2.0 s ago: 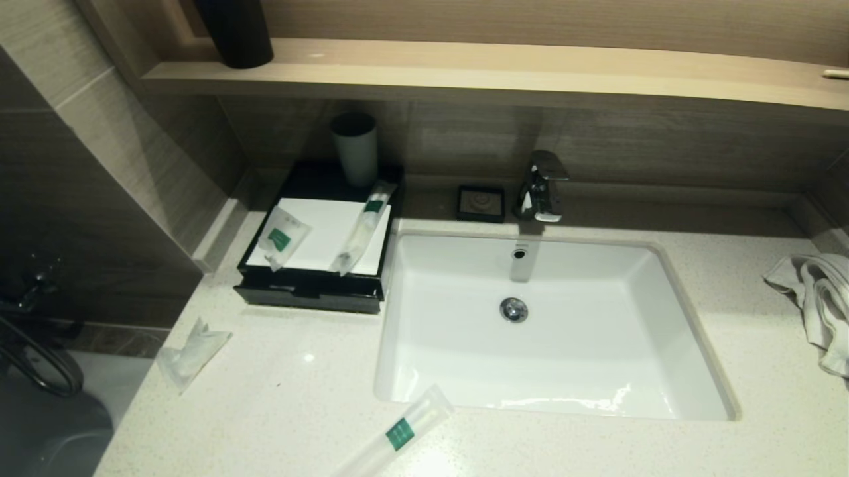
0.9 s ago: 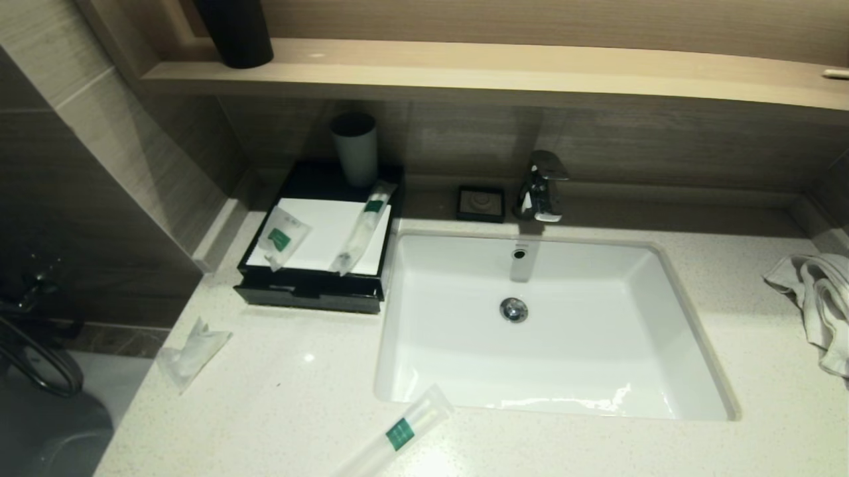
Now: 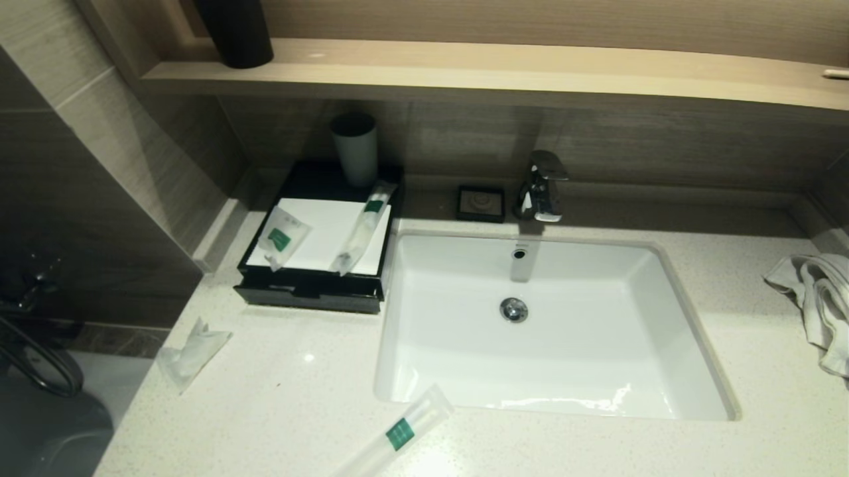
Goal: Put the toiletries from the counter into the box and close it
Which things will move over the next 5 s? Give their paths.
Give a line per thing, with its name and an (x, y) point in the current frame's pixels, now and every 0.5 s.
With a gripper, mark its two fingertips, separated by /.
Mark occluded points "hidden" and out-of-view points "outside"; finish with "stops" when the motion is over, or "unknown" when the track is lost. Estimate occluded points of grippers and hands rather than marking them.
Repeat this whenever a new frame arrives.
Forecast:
robot's left gripper: outside outside outside outside outside outside outside outside (42, 331)/(44, 332) (88, 330)/(90, 331) (118, 293)/(120, 294)

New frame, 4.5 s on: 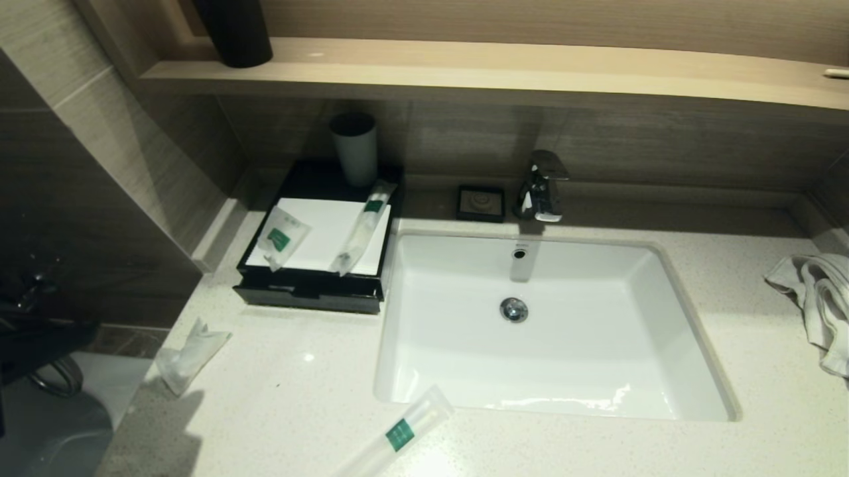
robot's left gripper: (90, 325)/(92, 326) (120, 288)/(122, 289) (131, 182)/(134, 182) (178, 129)/(180, 129) (181, 82)/(184, 82) (175, 80)/(177, 80) (165, 69)/(167, 69) (177, 73)/(179, 73) (192, 85)/(195, 85) (166, 55)/(220, 57) (172, 53)/(248, 55)

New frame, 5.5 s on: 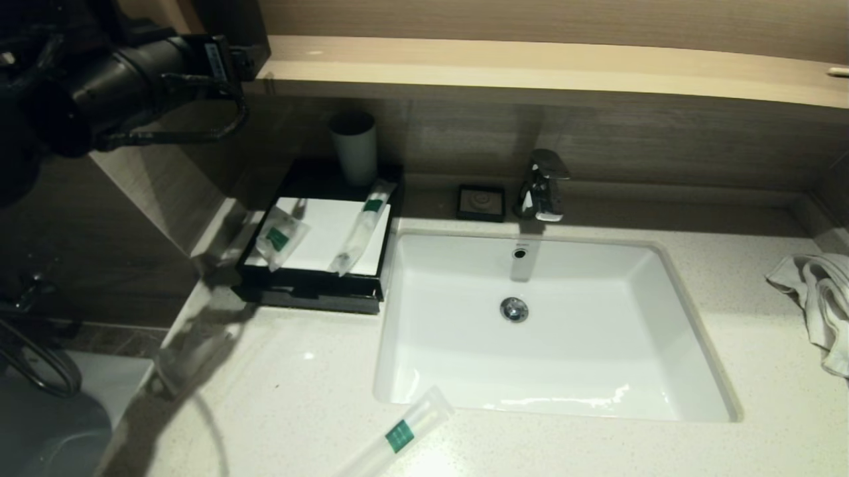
black cup: (235, 24) (235, 24) (235, 24) (235, 24) (235, 24) (235, 24) (235, 23) (235, 20) (224, 18) (194, 19) (169, 54)
robot's left gripper: (181, 51)/(264, 53) (190, 50)/(273, 51) (196, 50)/(279, 51) (201, 43)/(282, 44) (209, 42)/(288, 43) (209, 41)/(288, 41) (208, 41)/(287, 41) (221, 37)/(268, 37) (217, 44)/(265, 43) (189, 48)/(241, 47) (156, 76)/(213, 76)

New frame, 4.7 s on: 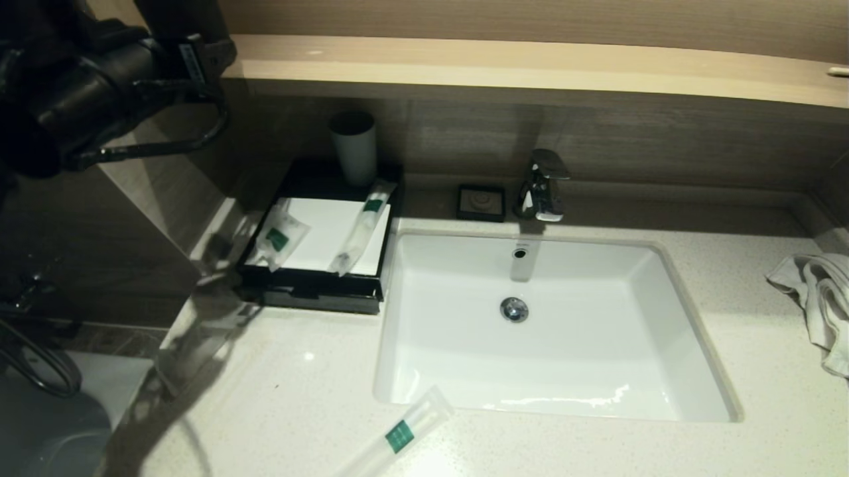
black cup: (184, 20) (162, 70) (143, 123) (157, 183) (181, 214) (214, 210) (237, 212) (255, 210) (268, 207) (278, 202) (286, 196)
robot's left gripper: (175, 49)/(229, 49) (149, 96)/(207, 96) (155, 169)/(210, 171) (160, 224)/(213, 225) (182, 247)/(231, 248) (216, 241)/(262, 241) (232, 242)/(277, 242) (253, 240)/(296, 239) (263, 234)/(304, 233) (272, 229)/(312, 228) (278, 220)/(318, 219)

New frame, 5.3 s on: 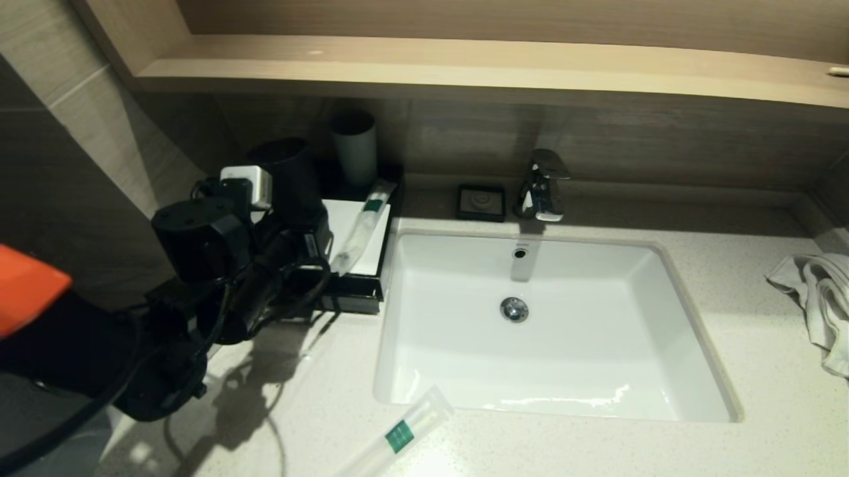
black cup: (289, 188) (291, 181) (291, 175) (290, 172) (287, 164) (286, 157) (285, 153) (284, 151) (284, 147) (289, 148) (292, 141)
robot's left gripper: (282, 213)/(321, 213) (281, 203)/(321, 203) (284, 203)/(323, 202) (281, 194)/(319, 193) (279, 188)/(317, 186) (277, 178)/(314, 177) (278, 174)/(315, 173) (277, 175)/(312, 174) (278, 169)/(313, 168) (282, 167)/(317, 166) (286, 163)/(320, 162)

